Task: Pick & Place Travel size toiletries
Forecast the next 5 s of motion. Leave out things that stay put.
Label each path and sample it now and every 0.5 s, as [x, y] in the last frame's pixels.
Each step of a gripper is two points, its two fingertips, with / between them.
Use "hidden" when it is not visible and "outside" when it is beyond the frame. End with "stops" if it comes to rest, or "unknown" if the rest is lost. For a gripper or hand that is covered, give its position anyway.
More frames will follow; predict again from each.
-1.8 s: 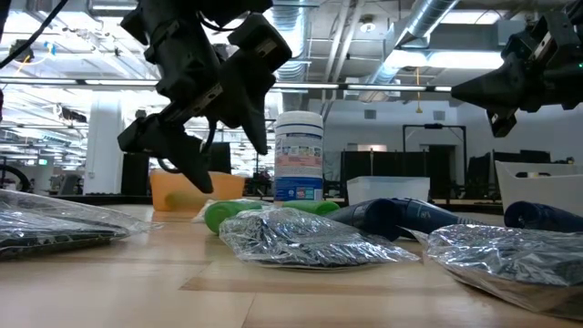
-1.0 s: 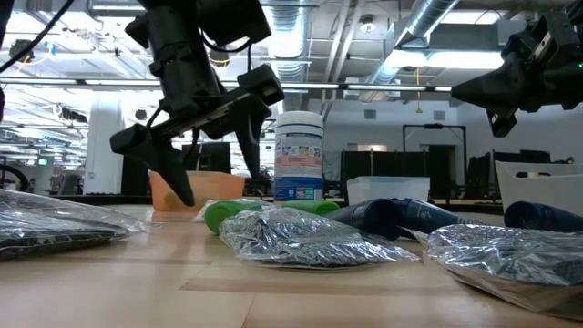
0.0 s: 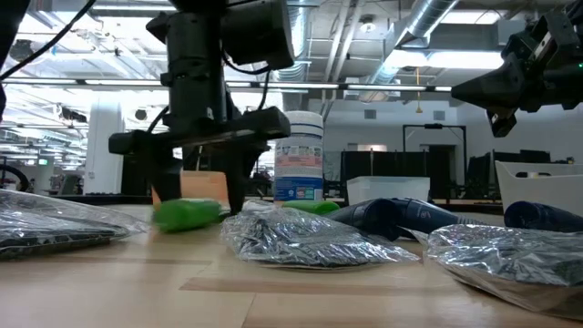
small green bottle: [189, 214] [180, 215] [172, 214] [185, 184] [210, 132] [219, 116] [217, 149] [214, 176] [209, 190] stops
black brush in clear wrapper: [245, 212] [246, 212] [243, 212] [235, 212] stops
robot's left gripper: [179, 221]/[234, 217] [168, 222]/[211, 222] [172, 221]/[206, 220] [179, 210]/[211, 208] [221, 131]/[244, 124] [208, 109]/[224, 104] [214, 150]/[230, 150] [215, 172]/[231, 174] [216, 171]/[240, 172] [290, 95]/[296, 83] [332, 130]/[330, 119]

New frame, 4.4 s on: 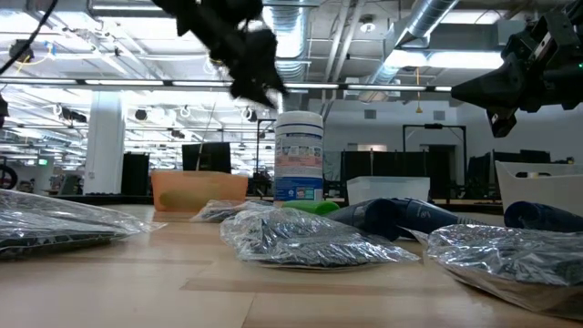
small green bottle: [306, 210] [306, 210] [304, 210] [302, 209] [293, 209] [288, 209] [297, 151] [243, 102] [200, 149] [204, 168] [203, 173]
black brush in clear wrapper: [232, 211] [232, 211] [232, 211] [231, 211] [220, 211] [205, 211] stops
robot's left gripper: [277, 110]/[287, 98] [327, 113]/[328, 99] [336, 181]/[329, 177] [335, 192]/[320, 191] [307, 220]/[291, 224] [302, 222]/[294, 224] [316, 169]/[317, 167] [251, 106]/[262, 106] [205, 152]/[220, 149] [207, 169]/[222, 167] [206, 182]/[221, 180]

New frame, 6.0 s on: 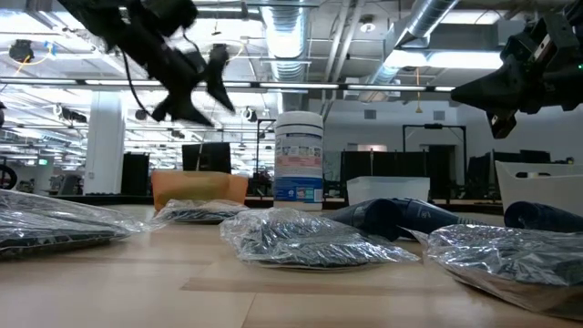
robot's left gripper: [215, 127]/[234, 113] [199, 36]/[205, 15] outside outside [104, 107]/[108, 97] [156, 136]/[169, 124] [170, 174]/[192, 163] [169, 192]/[192, 175] [165, 197]/[188, 182] [172, 217]/[194, 201] [176, 217]/[185, 209]
robot's right gripper: [451, 98]/[451, 98] [451, 98]/[451, 98] [450, 95]/[450, 95] [450, 91]/[450, 91] [451, 75]/[449, 88] stops

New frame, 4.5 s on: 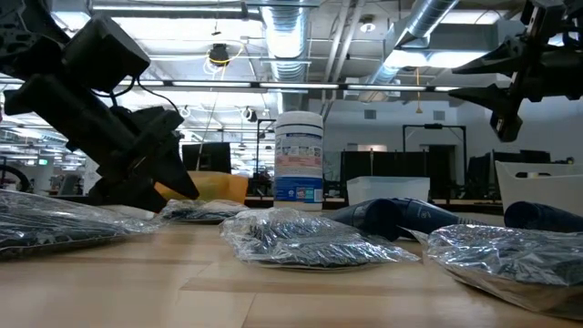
black brush in clear wrapper: [202, 211] [205, 210] [208, 208] [226, 152] [235, 114] [243, 97] [244, 91] [244, 87] [244, 83] [255, 79] [269, 75]
robot's left gripper: [172, 217]/[194, 201] [176, 217]/[185, 209] [182, 208]/[182, 208] [206, 137]/[206, 137] [212, 101]/[212, 101] [218, 82]/[218, 82] [219, 78]/[219, 78] [220, 75]/[220, 75] [221, 69]/[221, 69] stops
robot's right gripper: [451, 75]/[449, 93] [452, 74]/[449, 93] [451, 74]/[449, 91] [444, 61]/[443, 76] [385, 59]/[392, 87] [301, 61]/[310, 93] [257, 56]/[264, 92] [272, 45]/[277, 79] [266, 62]/[270, 95] [263, 57]/[265, 84] [263, 68]/[264, 72]

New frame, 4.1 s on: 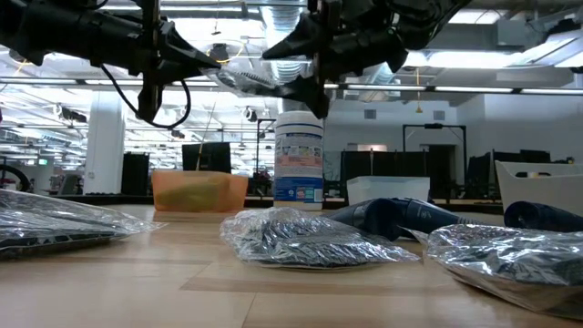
black brush in clear wrapper: [244, 82] [258, 78] [272, 75] [286, 71] [377, 134] [388, 170] [392, 179] hidden hidden hidden hidden
robot's left gripper: [221, 69]/[221, 69] [221, 67]/[221, 67] [221, 67]/[222, 66] [220, 76]/[223, 52] [220, 79]/[223, 50] [220, 77]/[222, 47] [210, 61]/[204, 18] [130, 58]/[113, 8] [59, 156]/[42, 123] [80, 208]/[76, 185] [69, 212]/[66, 186]
robot's right gripper: [264, 57]/[267, 90] [263, 59]/[264, 80] [264, 67]/[264, 73] [300, 66]/[301, 69] [384, 123]/[385, 124] [391, 165]/[392, 166] [384, 160]/[393, 163] [375, 128]/[386, 133] [371, 124]/[382, 130] stops

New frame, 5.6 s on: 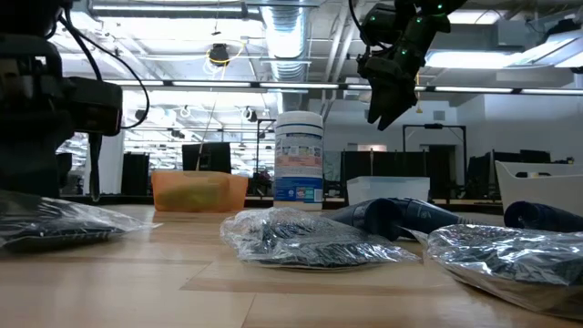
black brush in clear wrapper: [52, 222] [138, 196] [201, 140] [213, 105] [209, 99] [210, 97] [222, 103] [292, 115] [367, 145] [386, 171] [382, 171]
robot's left gripper: [54, 224]/[54, 216] [102, 181]/[102, 181] [198, 94]/[198, 94] [201, 47]/[201, 47] [201, 44]/[201, 44] [202, 41]/[202, 41] [202, 42]/[202, 40] [203, 56]/[201, 25] [204, 60]/[203, 26] stops
robot's right gripper: [370, 122]/[380, 129] [353, 102]/[361, 116] [301, 33]/[304, 62] [261, 7]/[258, 38] [230, 48]/[228, 76] [229, 63]/[228, 83] [235, 79]/[235, 80] [307, 90]/[307, 90] [383, 119]/[383, 119] [387, 154]/[387, 154] [381, 154]/[385, 149]

